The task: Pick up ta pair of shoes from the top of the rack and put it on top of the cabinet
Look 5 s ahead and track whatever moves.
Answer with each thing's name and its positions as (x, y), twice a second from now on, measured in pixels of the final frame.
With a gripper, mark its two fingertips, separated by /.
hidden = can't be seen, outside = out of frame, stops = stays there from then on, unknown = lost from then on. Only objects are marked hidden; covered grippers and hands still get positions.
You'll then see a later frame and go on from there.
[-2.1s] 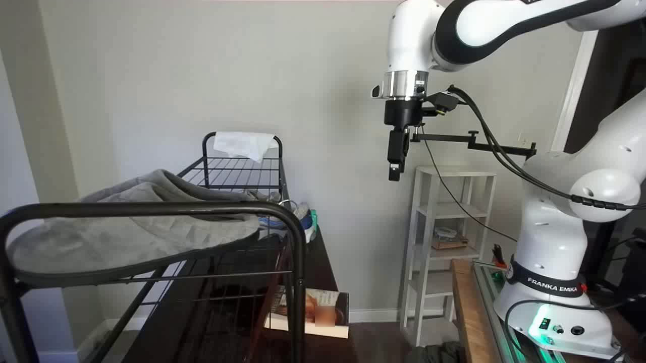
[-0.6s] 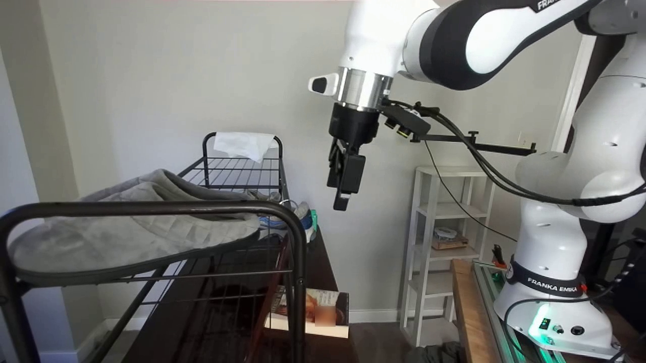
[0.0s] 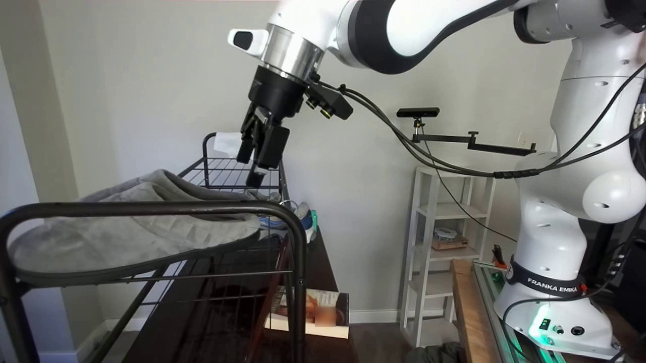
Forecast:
gray slipper: (136, 235) (136, 235) (136, 235) (136, 235) (136, 235) (139, 232) (159, 211) (234, 149) (325, 117) (373, 147) (404, 177)
gray slipper: (164, 206) (164, 206) (164, 206) (164, 206) (164, 206) (163, 205) (174, 187) (239, 128) (325, 101) (376, 133) (400, 161)
gripper: (242, 159)/(252, 181) (224, 176)/(239, 197) (208, 185)/(219, 208) (187, 203)/(195, 228) (163, 196)/(167, 217) (165, 203)/(164, 210) (177, 199)/(177, 201) (243, 118)/(243, 119) (331, 96)/(331, 97) (372, 133)/(372, 134) (401, 166)/(402, 167)

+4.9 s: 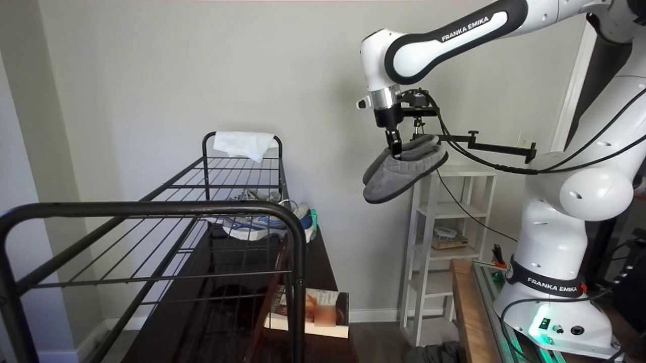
gray slipper: (404, 176) (408, 181) (410, 187) (403, 194) (399, 199) (386, 220) (367, 227) (346, 231) (349, 243) (325, 231) (312, 232)
gray slipper: (400, 160) (403, 167) (405, 175) (400, 185) (396, 190) (383, 209) (364, 216) (344, 221) (347, 234) (326, 222) (315, 223)
gripper: (398, 163)/(398, 164) (404, 172)/(405, 173) (405, 177)/(405, 178) (398, 186)/(399, 186) (398, 189)/(398, 190) (386, 209)/(386, 210) (364, 225)/(364, 226) (344, 221)/(345, 222) (351, 234)/(351, 235) (327, 220)/(327, 220) (316, 222)/(316, 223)

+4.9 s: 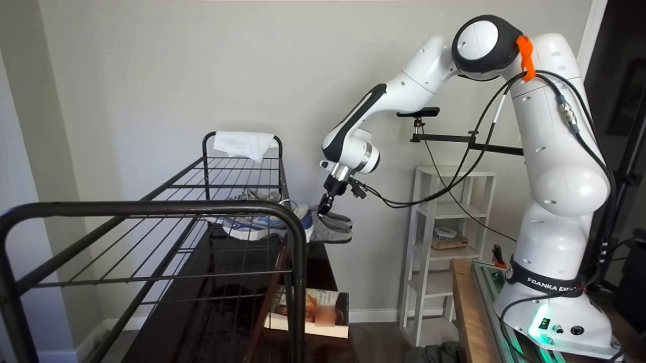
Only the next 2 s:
gray slipper: (314, 231) (302, 241) (296, 247) (291, 251) (289, 254)
gray slipper: (317, 222) (305, 232) (299, 237) (295, 241) (293, 244)
gripper: (317, 221)/(317, 222) (306, 229)/(306, 230) (297, 231)/(296, 234) (316, 219)/(314, 227) (360, 205)/(360, 212)

